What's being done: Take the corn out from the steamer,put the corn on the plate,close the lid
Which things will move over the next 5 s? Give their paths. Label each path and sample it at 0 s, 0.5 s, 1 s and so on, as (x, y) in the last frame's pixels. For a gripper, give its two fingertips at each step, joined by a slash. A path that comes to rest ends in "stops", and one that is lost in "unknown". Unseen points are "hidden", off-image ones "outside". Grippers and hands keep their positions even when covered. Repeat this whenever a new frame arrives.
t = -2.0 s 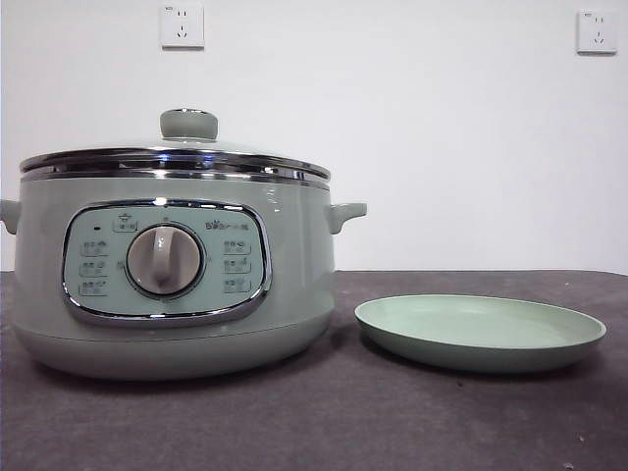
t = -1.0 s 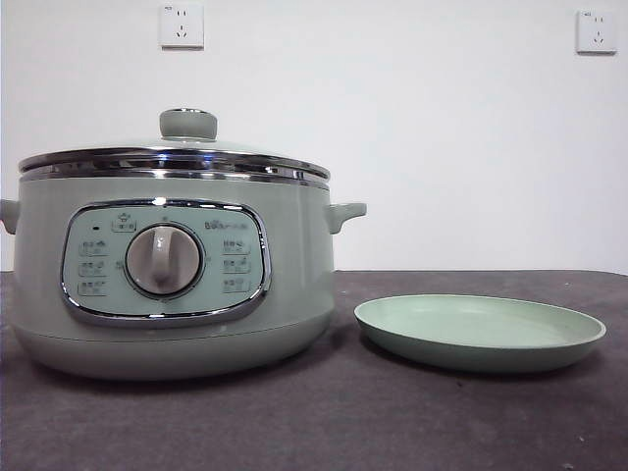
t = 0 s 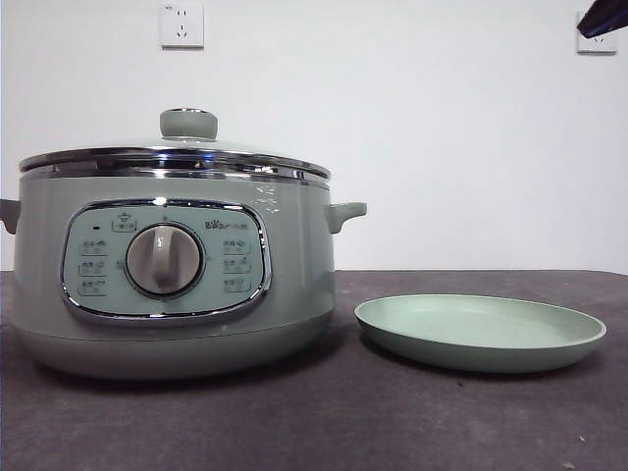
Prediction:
glass lid with knob: (177, 153) (177, 153) (177, 153) (177, 153) (177, 152) (117, 62) hidden hidden hidden hidden hidden
left gripper: outside (36, 74)/(84, 7) (92, 80)/(152, 32) (146, 114)/(214, 93) (162, 136)/(222, 130) outside outside outside outside outside outside
right gripper: (578, 27)/(586, 37) (599, 67)/(606, 73) (604, 77)/(611, 83) (604, 78)/(611, 83) (578, 32)/(598, 78) (412, 6)/(468, 82) (239, 66)/(321, 119) (167, 165)/(253, 187) (164, 243)/(234, 248) (182, 244)/(222, 240) (239, 137)/(272, 122)

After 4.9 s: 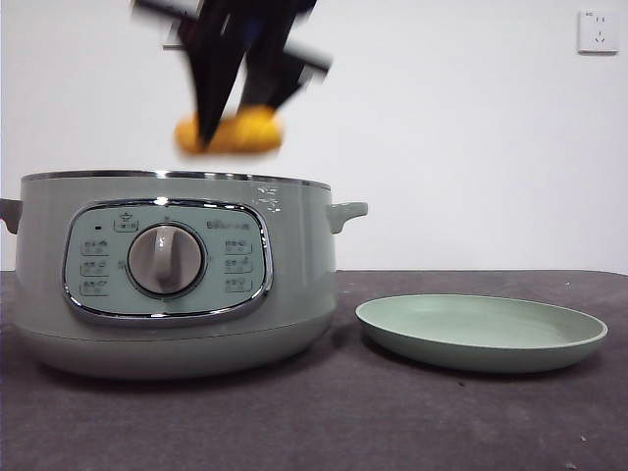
glass lid with knob: hidden (98, 0) (85, 2) (83, 2) (85, 2) (94, 5) (129, 66) (163, 126) (177, 154) stops
yellow corn cob: (230, 132) (397, 86) (453, 190) (464, 302) (461, 317) stops
left gripper: outside outside outside outside outside outside (129, 47)/(185, 53) (152, 97)/(206, 102) (167, 136)/(219, 137) (163, 144)/(224, 142) (160, 145)/(228, 143)
right gripper: (204, 147)/(238, 132) (371, 100)/(402, 83) (428, 209)/(462, 188) (440, 318)/(471, 302) (434, 316)/(474, 303) (422, 259)/(494, 249) (449, 133)/(525, 135) (485, 84)/(563, 89) (498, 81)/(577, 86) (496, 80)/(575, 85) (511, 43)/(568, 49)

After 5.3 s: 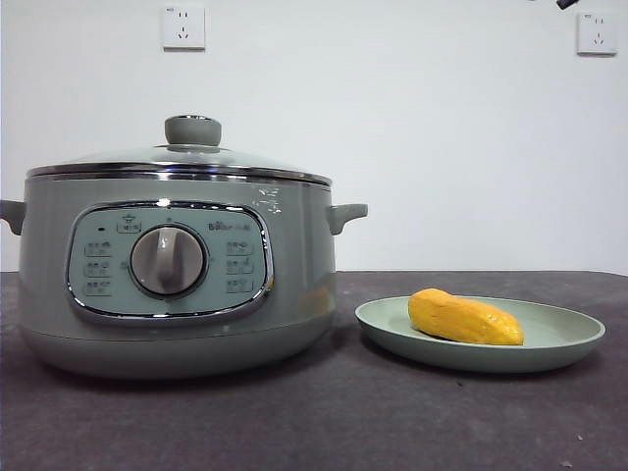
left gripper: outside (69, 66)/(82, 0) (58, 98)/(23, 37) outside outside outside outside outside outside outside outside
right gripper: (530, 0)/(561, 8) (606, 78)/(613, 87) (605, 89)/(613, 98) (605, 88)/(613, 97) (605, 88)/(613, 97) (606, 90)/(614, 99) (606, 90)/(614, 99) (606, 90)/(614, 99) outside outside outside

